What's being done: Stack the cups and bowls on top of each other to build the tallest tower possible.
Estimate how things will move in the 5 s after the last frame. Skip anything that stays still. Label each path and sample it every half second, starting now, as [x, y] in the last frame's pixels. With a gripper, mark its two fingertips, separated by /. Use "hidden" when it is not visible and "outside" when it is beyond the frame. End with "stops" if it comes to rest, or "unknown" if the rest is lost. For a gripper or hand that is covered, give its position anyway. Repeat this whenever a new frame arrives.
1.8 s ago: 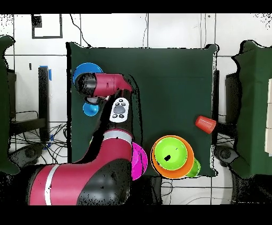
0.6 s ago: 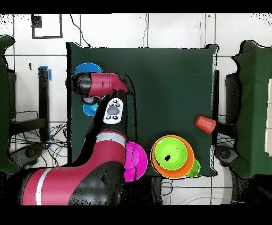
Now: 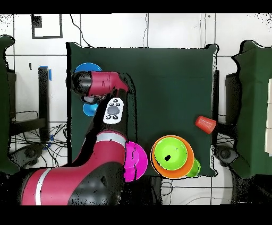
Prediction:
gripper: [100, 95]/[107, 97] [99, 96]/[106, 98] [96, 96]/[103, 99] [93, 93]/[100, 96] [96, 93]/[103, 97] [98, 99]/[104, 104] [99, 100]/[103, 106] [96, 102]/[100, 108] [95, 100]/[100, 107] [98, 91]/[103, 97] [103, 86]/[108, 92]

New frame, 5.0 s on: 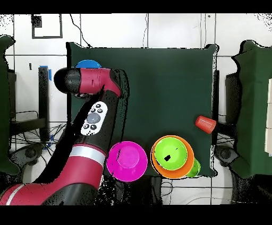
gripper: [104, 86]/[109, 92] [110, 89]/[116, 95] [108, 89]/[113, 94] [109, 88]/[114, 94] [98, 92]/[103, 97] [88, 92]/[94, 97] [87, 88]/[92, 93] [87, 87]/[92, 92] [90, 83]/[95, 88] [96, 81]/[102, 86] [103, 78]/[108, 84]

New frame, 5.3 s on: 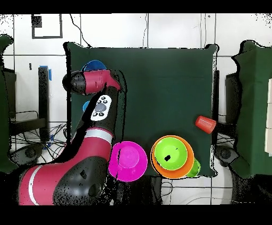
blue bowl: [94, 75] [94, 75] [93, 77] [90, 80] [89, 76] [91, 69] [91, 68] [87, 64] [86, 65] [101, 76] [128, 93]
gripper: [103, 80]/[108, 85] [102, 80]/[107, 85] [101, 84]/[106, 90] [100, 89]/[105, 94] [98, 86]/[103, 91] [93, 81]/[98, 87] [91, 79]/[96, 85] [91, 76]/[92, 77] [90, 73]/[90, 73] [111, 87]/[111, 87] [143, 105]/[143, 105]

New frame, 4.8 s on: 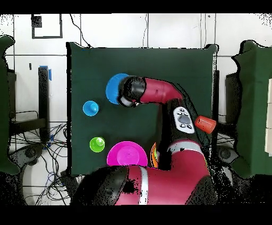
blue bowl: [122, 89] [138, 99] [136, 101] [142, 110] [135, 114] [128, 112] [125, 113] [135, 127] [154, 137] [159, 138] [159, 136]
gripper: [130, 98]/[130, 98] [148, 107]/[148, 107] [148, 110]/[148, 110] [153, 119]/[153, 119] [147, 122]/[147, 122] [139, 118]/[139, 118] [136, 119]/[136, 119] [147, 133]/[147, 133] [170, 145]/[170, 145] [171, 143]/[171, 143] [169, 140]/[169, 140]

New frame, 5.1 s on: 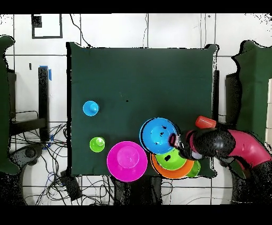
blue bowl: [159, 136] [173, 143] [181, 148] [188, 158] [183, 162] [169, 157] [160, 158] [160, 162] [161, 163] [168, 154] [169, 152]
gripper: [171, 141]/[171, 141] [184, 148]/[184, 148] [192, 152]/[192, 152] [199, 159]/[199, 159] [196, 163]/[196, 163] [183, 158]/[183, 158] [174, 158]/[174, 158] [172, 163]/[172, 163] [172, 164]/[172, 164] [171, 165]/[175, 165] [170, 165]/[177, 165]

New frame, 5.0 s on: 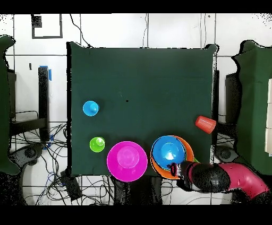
blue bowl: [169, 152] [168, 152] [157, 150] [152, 147] [153, 146] [158, 145] [165, 148] [170, 152] [170, 152] hidden [170, 152]
green bowl: [170, 154] [170, 153] [160, 150] [156, 148] [156, 148] [160, 146] [166, 148] [170, 152] [170, 152] hidden [170, 152]
orange bowl: [172, 157] [172, 157] [164, 152] [159, 150] [159, 149] [162, 149] [167, 151] [171, 155] stops
gripper: [170, 165]/[177, 165] [168, 165]/[176, 165] [156, 163]/[165, 163] [153, 158]/[161, 158] [154, 155]/[162, 156] [157, 152]/[165, 154] [163, 148]/[171, 151] [167, 147]/[175, 151] [166, 147]/[175, 151] [154, 147]/[163, 148] [141, 151]/[149, 151]

